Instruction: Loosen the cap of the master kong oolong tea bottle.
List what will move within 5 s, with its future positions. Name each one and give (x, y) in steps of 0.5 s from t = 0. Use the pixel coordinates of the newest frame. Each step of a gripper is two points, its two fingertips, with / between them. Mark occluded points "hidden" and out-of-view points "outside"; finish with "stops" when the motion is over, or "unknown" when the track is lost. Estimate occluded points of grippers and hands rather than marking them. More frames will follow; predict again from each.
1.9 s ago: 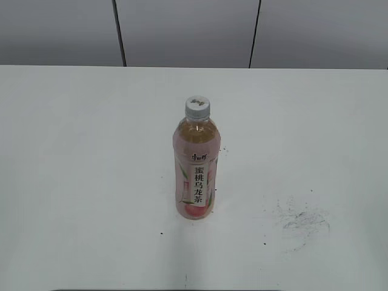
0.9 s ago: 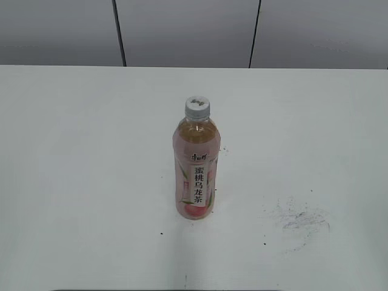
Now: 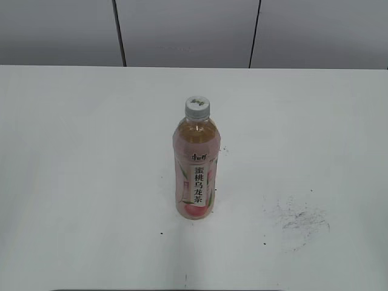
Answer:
robot's left gripper: outside outside outside (11, 32)/(47, 31) (54, 56)/(83, 60) (103, 112)/(125, 128) (130, 142)/(147, 165) (155, 144)/(170, 172) (181, 131)/(197, 158) (203, 127)/(219, 153) (212, 128)/(228, 152)

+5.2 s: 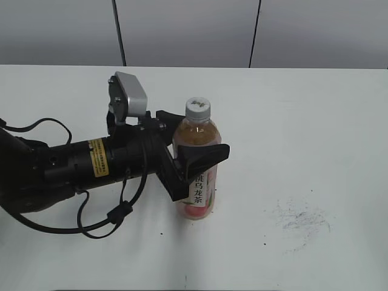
robot's right gripper: outside outside outside outside outside outside (369, 95)/outside (239, 57)/(265, 42) (181, 78)/(214, 61) (185, 106)/(219, 92) (184, 115)/(215, 103)

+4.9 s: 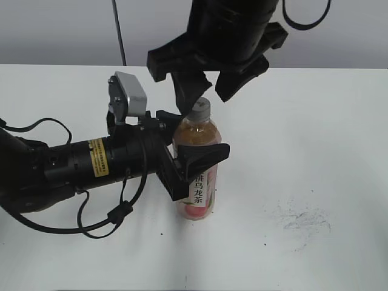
robot's right gripper: (186, 110)/(218, 97) (191, 113)/(209, 106) (188, 115)/(210, 105) (185, 116)/(210, 106) (190, 119)/(208, 110) (193, 121)/(203, 106) (200, 122)/(197, 104) (204, 120)/(189, 106) (204, 118)/(184, 108) (192, 137)/(189, 101) (186, 124)/(212, 102)

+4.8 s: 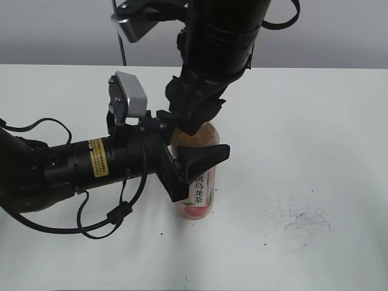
robot's right gripper: (190, 128)/(208, 98) (189, 120)/(208, 107) (195, 122)/(201, 106) (203, 123)/(189, 108) (204, 120)/(182, 114) (200, 138)/(185, 100) (181, 128)/(210, 105) (188, 121)/(204, 111) (196, 125)/(196, 108) (204, 124)/(184, 114) (206, 120)/(184, 115)

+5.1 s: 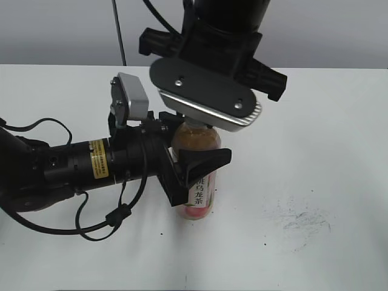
robot's right gripper: (209, 120)/(184, 111) (204, 132)/(198, 95) (186, 126)/(215, 101) (191, 119)/(208, 109) (196, 124)/(198, 107) (208, 122)/(188, 112) (207, 118)/(184, 115) (212, 131)/(190, 97) (188, 126)/(213, 101) (189, 119)/(211, 109) (195, 122)/(200, 107)

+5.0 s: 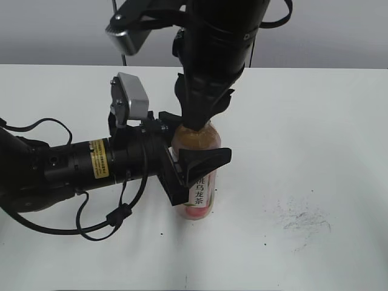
robot's right gripper: (196, 123)/(199, 106) (206, 122)/(186, 112) (206, 117)/(184, 114) (209, 123)/(180, 108) (188, 124)/(193, 89) (182, 123)/(214, 103) (190, 118)/(206, 108) (197, 119)/(196, 101) (201, 115)/(187, 101) (201, 114)/(184, 102) (203, 112)/(182, 106)

